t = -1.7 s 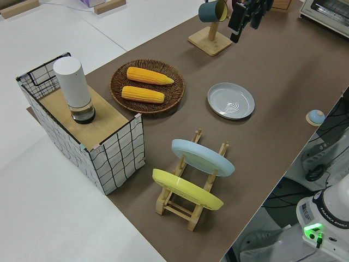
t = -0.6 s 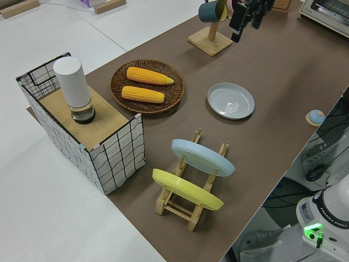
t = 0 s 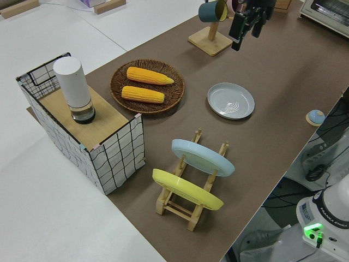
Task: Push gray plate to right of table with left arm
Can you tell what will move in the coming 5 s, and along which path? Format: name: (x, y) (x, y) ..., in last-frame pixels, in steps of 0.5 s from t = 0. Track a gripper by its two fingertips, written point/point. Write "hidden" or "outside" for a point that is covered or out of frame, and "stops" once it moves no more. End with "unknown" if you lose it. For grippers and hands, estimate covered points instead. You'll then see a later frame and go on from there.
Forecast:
black robot gripper: (236, 50)/(255, 36) (231, 59)/(250, 46) (227, 69)/(245, 56) (223, 81)/(239, 67) (220, 88)/(236, 74) (217, 94)/(233, 80) (216, 103)/(231, 89) (214, 112)/(230, 99) (215, 117)/(228, 106) (217, 116)/(225, 109) (219, 116)/(222, 113)

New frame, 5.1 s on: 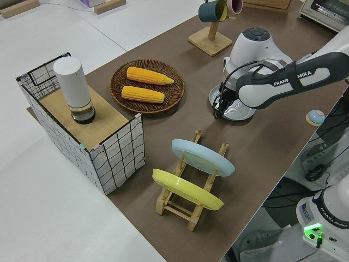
gray plate: (232, 102) (238, 97) (245, 93) (252, 87) (263, 78) (273, 70) (282, 63) (290, 58) (296, 54) (298, 51) (301, 49)
black robot gripper: (219, 116)/(222, 114) (226, 112)/(229, 109) (233, 107)/(235, 104) (242, 101)/(244, 98) (254, 92)/(256, 90) (266, 83)/(268, 81) (277, 76)/(279, 74) (286, 71)/(287, 69) (292, 67)/(294, 65) (295, 65)/(297, 63) (299, 63)/(301, 61)

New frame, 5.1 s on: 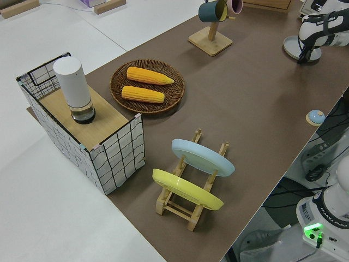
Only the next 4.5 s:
black robot gripper: (299, 63)/(302, 60) (298, 64)/(305, 57) (296, 62)/(305, 53) (290, 58)/(300, 47) (284, 53)/(295, 41) (270, 54)/(283, 42) (251, 59)/(268, 46) (240, 58)/(259, 45) (233, 54)/(254, 42) (227, 50)/(249, 38)

